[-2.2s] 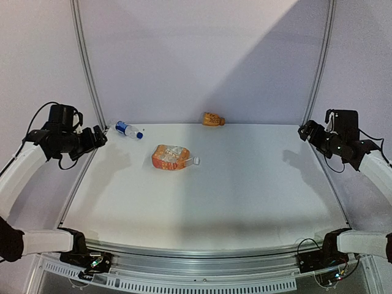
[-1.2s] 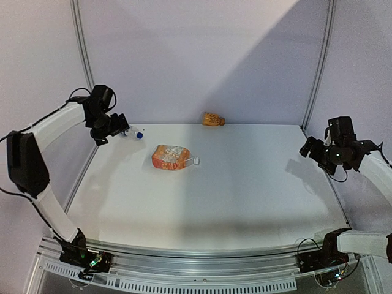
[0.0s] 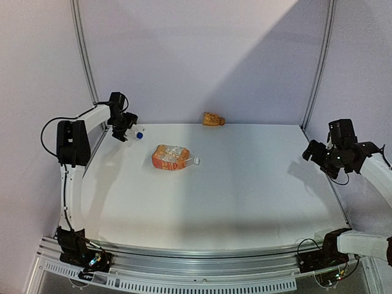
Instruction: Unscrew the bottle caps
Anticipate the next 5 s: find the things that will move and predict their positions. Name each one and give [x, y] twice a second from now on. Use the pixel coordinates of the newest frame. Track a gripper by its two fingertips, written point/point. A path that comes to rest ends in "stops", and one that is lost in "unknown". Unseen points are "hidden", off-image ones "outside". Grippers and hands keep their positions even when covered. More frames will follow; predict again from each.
clear bottle with blue label: [127, 129] [127, 129] [126, 130] [126, 131] [127, 130] [128, 127] [152, 130] [183, 142] [202, 155] [207, 159] [215, 156]
blue bottle cap: [140, 135] [140, 135] [139, 136] [138, 137] [136, 141] [134, 147] [146, 157] [166, 172] [177, 182] hidden hidden
robot's left gripper: [127, 139]/[135, 124] [132, 139]/[137, 124] [132, 138]/[135, 126] [130, 138]/[133, 130] [127, 147]/[131, 139] [125, 144]/[132, 138] [140, 142]/[148, 140] [169, 161]/[177, 164] [184, 170]/[192, 177] [183, 166]/[190, 175] [191, 160]/[197, 170]
robot's right gripper: [304, 154]/[323, 168] [302, 155]/[322, 169] [301, 157]/[321, 170] [299, 159]/[319, 171] [296, 154]/[315, 167] [288, 151]/[304, 162] [261, 142]/[275, 151] [225, 119]/[239, 127] [218, 129]/[230, 140] [233, 139]/[246, 151] [228, 140]/[237, 154]

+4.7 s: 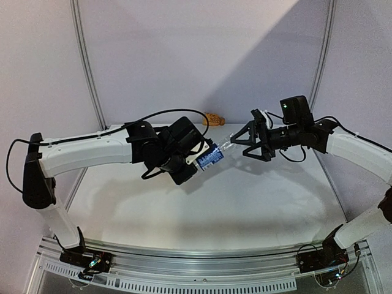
clear bottle with blue label: [208, 159] [218, 154] [222, 156] [226, 140] [230, 119] [231, 87] [227, 80] [224, 78] [224, 80] [221, 89] [212, 104]
blue bottle cap: hidden hidden hidden hidden [199, 123] [197, 78] [190, 67] [185, 64] [185, 66] [182, 71] [176, 77]
robot's left gripper: [184, 165]/[191, 174] [193, 158]/[198, 169] [195, 156]/[200, 168] [190, 136]/[205, 165] [169, 112]/[196, 126] [158, 101]/[173, 87] [186, 94]/[190, 74] [201, 80]/[201, 61] [206, 77]/[206, 69] [202, 83]/[203, 75] [191, 92]/[194, 86]
robot's right gripper: [232, 141]/[243, 154] [229, 140]/[236, 153] [231, 144]/[235, 152] [231, 139]/[237, 147] [236, 111]/[242, 120] [243, 81]/[244, 92] [247, 71]/[244, 82] [241, 75]/[238, 86] [239, 78]/[237, 88] [235, 92]/[238, 107] [242, 113]/[249, 121]

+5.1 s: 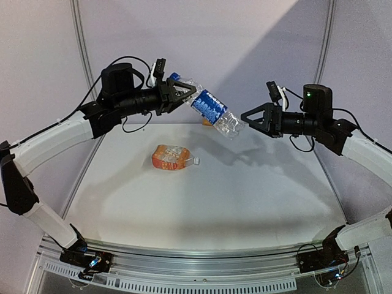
clear bottle with blue label: [210, 107] [212, 123] [218, 125] [221, 124] [221, 125] [225, 128] [233, 125] [231, 126] [228, 131] [226, 135] [226, 136]
blue bottle cap: [175, 78] [183, 87] [189, 90] [194, 90] [194, 90] [199, 92] [216, 85] [213, 85] [207, 90] [202, 95] [202, 95]
robot's left gripper: [190, 95]/[194, 89] [196, 107]/[200, 103] [201, 110]/[207, 106] [206, 109]/[212, 105] [206, 111]/[212, 106] [199, 119]/[213, 109] [166, 99]/[179, 89] [181, 95]/[193, 86] [199, 89]/[204, 82] [201, 90]/[204, 85] [202, 90]/[204, 87]
robot's right gripper: [242, 118]/[250, 124] [238, 132]/[242, 129] [221, 142]/[230, 133] [218, 139]/[228, 130] [219, 138]/[226, 132] [221, 141]/[228, 136] [229, 136]/[236, 133] [228, 135]/[234, 134] [226, 148]/[228, 144] stops

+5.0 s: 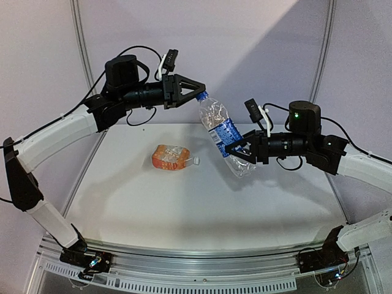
clear bottle with blue label: [226, 136] [224, 137] [225, 142] [229, 145] [229, 141] [224, 133] [223, 134] [222, 134] [222, 133] [220, 134] [218, 140]
blue bottle cap: [202, 96] [201, 101] [201, 108] [206, 112] [206, 103] [202, 88] [199, 89] [199, 89] [199, 89] [197, 96] [194, 110]
robot's left gripper: [202, 91]/[204, 88] [201, 97]/[205, 93] [195, 113]/[200, 108] [191, 124]/[206, 108] [182, 103]/[190, 90] [189, 91]/[189, 84] [196, 86]/[196, 81] [199, 87]/[199, 83] [200, 88]/[200, 86] [197, 95]/[201, 91] [193, 115]/[199, 109]
robot's right gripper: [226, 149]/[228, 146] [225, 148]/[230, 144] [223, 156]/[231, 150] [228, 156]/[235, 152] [228, 155]/[234, 150] [224, 147]/[227, 143] [222, 151]/[224, 146] [221, 150]/[223, 146] [221, 149]/[223, 146] [219, 143]/[226, 138] [222, 152]/[230, 145]

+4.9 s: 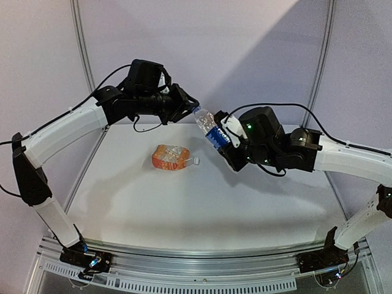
clear bottle with blue label: [218, 139] [219, 141] [224, 137] [225, 135] [225, 134] [222, 135] [221, 137] [221, 137] [218, 134] [224, 133] [228, 132]
blue bottle cap: [195, 108] [191, 114] [202, 107] [203, 98] [201, 91] [197, 92] [195, 93] [196, 94] [195, 101] [203, 99] [209, 96]
robot's left gripper: [194, 111]/[199, 105] [192, 123]/[202, 112] [171, 131]/[187, 111] [156, 109]/[165, 94] [180, 90]/[180, 81] [190, 88]/[188, 81] [196, 88]/[195, 84] [199, 93]/[199, 90] [194, 100]/[198, 95] [197, 108]/[203, 102] [185, 105]/[198, 92]
robot's right gripper: [220, 150]/[229, 143] [223, 153]/[231, 145] [226, 150]/[235, 143] [226, 146]/[233, 142] [224, 149]/[227, 145] [222, 150]/[225, 146] [221, 152]/[223, 148] [220, 151]/[223, 148] [217, 144]/[224, 139] [223, 149]/[230, 145] [229, 144]/[236, 140]

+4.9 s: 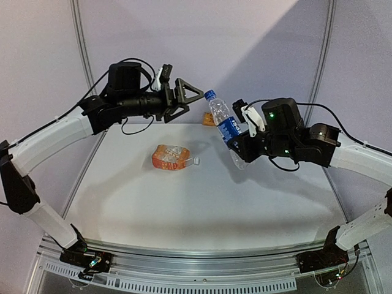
clear bottle with blue label: [229, 131] [222, 140] [218, 141] [215, 143] [214, 142] [213, 137] [212, 139] [215, 140] [219, 139] [213, 139] [212, 141]
blue bottle cap: [210, 95] [200, 99] [195, 98] [192, 99] [192, 98] [191, 102] [189, 110] [192, 111] [196, 101] [192, 95] [191, 98]
robot's left gripper: [189, 108]/[203, 94] [181, 88]/[184, 81] [187, 91]/[188, 87] [193, 93]/[194, 91] [194, 95]/[194, 93] [191, 96]/[194, 93] [185, 111]/[191, 105] [182, 127]/[200, 108] [175, 115]/[183, 105] [186, 100]/[188, 95] [188, 98]/[190, 95]
robot's right gripper: [228, 143]/[236, 140] [220, 155]/[224, 151] [215, 156]/[217, 152] [214, 158]/[216, 154] [213, 157]/[215, 154] [214, 147]/[219, 143] [217, 149]/[223, 143] [222, 153]/[227, 148] [223, 149]/[227, 146] [211, 154]/[214, 151] [209, 157]/[212, 154]

